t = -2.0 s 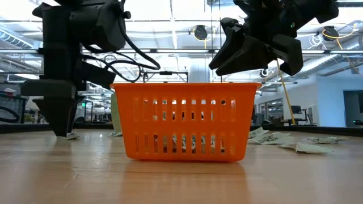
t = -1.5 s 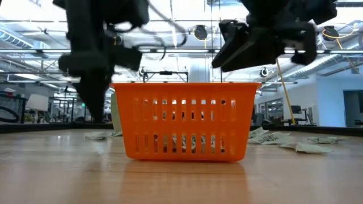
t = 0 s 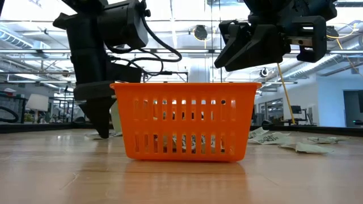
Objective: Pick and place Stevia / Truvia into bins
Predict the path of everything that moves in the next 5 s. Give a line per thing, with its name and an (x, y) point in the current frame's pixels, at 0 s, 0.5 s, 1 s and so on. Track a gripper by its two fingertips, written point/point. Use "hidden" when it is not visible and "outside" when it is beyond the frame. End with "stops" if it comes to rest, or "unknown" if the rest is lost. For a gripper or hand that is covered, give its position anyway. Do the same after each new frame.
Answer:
pale green sweetener packet: (98, 136) (151, 86) (168, 85) (178, 85) hidden hidden hidden hidden hidden hidden hidden
pale green sweetener packet: (256, 133) (256, 133) (256, 133) (256, 133) (256, 133) (256, 133) (256, 133) (255, 133) (253, 133) (251, 132) (241, 101)
robot's left gripper: (103, 137)/(104, 139) (157, 88)/(157, 88) (181, 77)/(181, 76) (177, 86)/(177, 85) (176, 114)/(175, 113) (166, 63)/(163, 60) (161, 56)/(160, 54) stops
robot's right gripper: (228, 66)/(219, 64) (227, 65)/(219, 63) (227, 65)/(219, 63) (227, 65)/(219, 63) (227, 66)/(219, 63) (225, 71)/(218, 68) (255, 104)/(249, 102) (260, 120)/(252, 115) (263, 134)/(254, 128) (262, 136)/(260, 135) (244, 106)/(243, 106)

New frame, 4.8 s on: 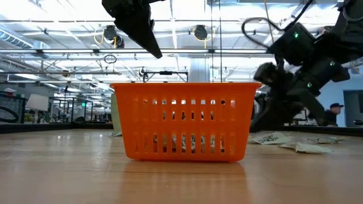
pale green sweetener packet: (250, 132) (229, 59) (208, 19) (198, 65) (200, 97) hidden hidden hidden hidden hidden hidden
pale green sweetener packet: (325, 140) (325, 140) (325, 140) (325, 140) (325, 140) (325, 140) (325, 140) (327, 140) (328, 139) (313, 118) (260, 42)
robot's left gripper: (161, 57)/(160, 55) (160, 58)/(160, 58) (159, 58)/(159, 59) (159, 58)/(159, 59) (159, 59)/(159, 59) (158, 59)/(158, 59) (158, 60)/(158, 59) (159, 59)/(159, 59) (159, 59)/(159, 59) (157, 59)/(156, 59) (144, 50)/(144, 49)
robot's right gripper: (251, 125)/(251, 125) (232, 56)/(230, 57) (203, 27)/(200, 28) (203, 80)/(199, 80) (205, 98)/(197, 97) (196, 64)/(187, 62) (270, 55)/(257, 58) (329, 104)/(316, 105) (343, 136)/(329, 135) (325, 126)/(323, 126) (241, 2)/(241, 3)

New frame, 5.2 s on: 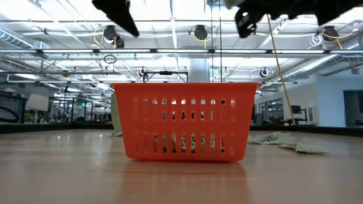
orange plastic basket: (185, 121) (185, 121) (202, 121) (212, 121) stops
pale green sweetener packet: (233, 1) (179, 51) hidden hidden hidden hidden hidden hidden hidden hidden hidden
pale green sweetener packet: (272, 138) (272, 138) (272, 138) (272, 138) (272, 138) (272, 138) (272, 138) (271, 138) (259, 91) (243, 20) hidden
robot's left gripper: (139, 38)/(138, 36) (133, 21)/(133, 20) (128, 25)/(128, 23) (128, 25)/(128, 23) (128, 25)/(128, 23) (129, 24)/(129, 22) stops
robot's right gripper: outside (185, 57)/(185, 57) (199, 113)/(199, 113) (194, 109)/(190, 109) (226, 56)/(221, 61) (266, 110)/(257, 112) (277, 129)/(267, 127) (279, 139)/(273, 139) (252, 106)/(251, 106) outside (200, 73)/(200, 73)

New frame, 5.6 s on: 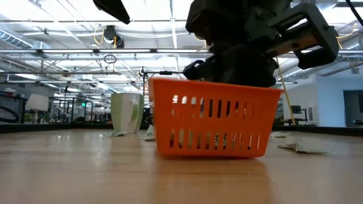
pale green sweetener packet: (117, 134) (117, 134) (117, 134) (117, 134) (117, 134) (118, 134) (121, 134) (153, 89) (192, 70) (189, 110) (185, 113)
robot's left gripper: (130, 23)/(129, 20) (129, 24)/(129, 21) (109, 72)/(111, 70) (105, 112)/(109, 110) (103, 126)/(108, 125) (104, 140)/(109, 139) (112, 136)/(112, 136) (153, 91)/(153, 91) (179, 67)/(179, 67) (184, 103)/(184, 103) (180, 109)/(180, 107)
robot's right gripper: (216, 117)/(211, 117) (207, 94)/(196, 94) (212, 57)/(206, 56) (217, 60)/(213, 60) (215, 60)/(211, 60) (216, 68)/(212, 67) (219, 75)/(215, 75) (227, 86)/(223, 85) (233, 95)/(229, 94) (236, 97)/(233, 96) (241, 99)/(237, 98)

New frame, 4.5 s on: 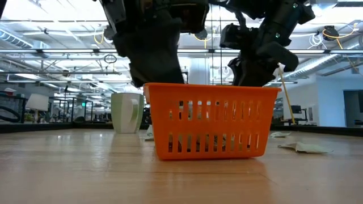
pale green sweetener packet: hidden hidden hidden hidden hidden hidden hidden hidden (229, 11) (200, 60) (208, 103)
robot's left gripper: (184, 103)/(184, 103) (180, 109)/(180, 107) (163, 82)/(162, 78) (163, 41)/(165, 39) (167, 46)/(169, 44) (171, 45)/(173, 43) (171, 45)/(173, 43) (166, 48)/(168, 46) (158, 53)/(160, 53) (161, 52)/(163, 51) (161, 52)/(163, 51)
robot's right gripper: (236, 97)/(233, 96) (241, 99)/(237, 98) (236, 97)/(233, 96) (232, 108)/(228, 105) (231, 120)/(228, 115) (230, 121)/(227, 118) (229, 137)/(227, 134) (220, 123)/(220, 123) (223, 23)/(222, 24) (197, 71)/(195, 72) (222, 97)/(218, 98)

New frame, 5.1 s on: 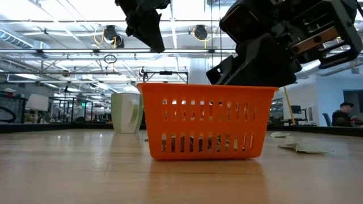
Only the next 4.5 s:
pale green sweetener packet: hidden hidden hidden hidden (147, 134) (148, 134) (151, 129) (164, 101) (177, 74) (180, 91)
robot's left gripper: (161, 52)/(163, 51) (156, 60)/(159, 59) (151, 98)/(153, 97) (149, 118)/(153, 117) (150, 132)/(155, 130) (154, 133)/(157, 132) (156, 133)/(156, 133) (170, 76)/(170, 76) (166, 77)/(166, 76) (173, 63)/(173, 59)
robot's right gripper: (223, 96)/(216, 99) (218, 56)/(206, 62) (219, 38)/(212, 42) (214, 47)/(209, 49) (212, 43)/(206, 45) (212, 44)/(207, 45) (211, 55)/(207, 56) (211, 61)/(208, 62) stops

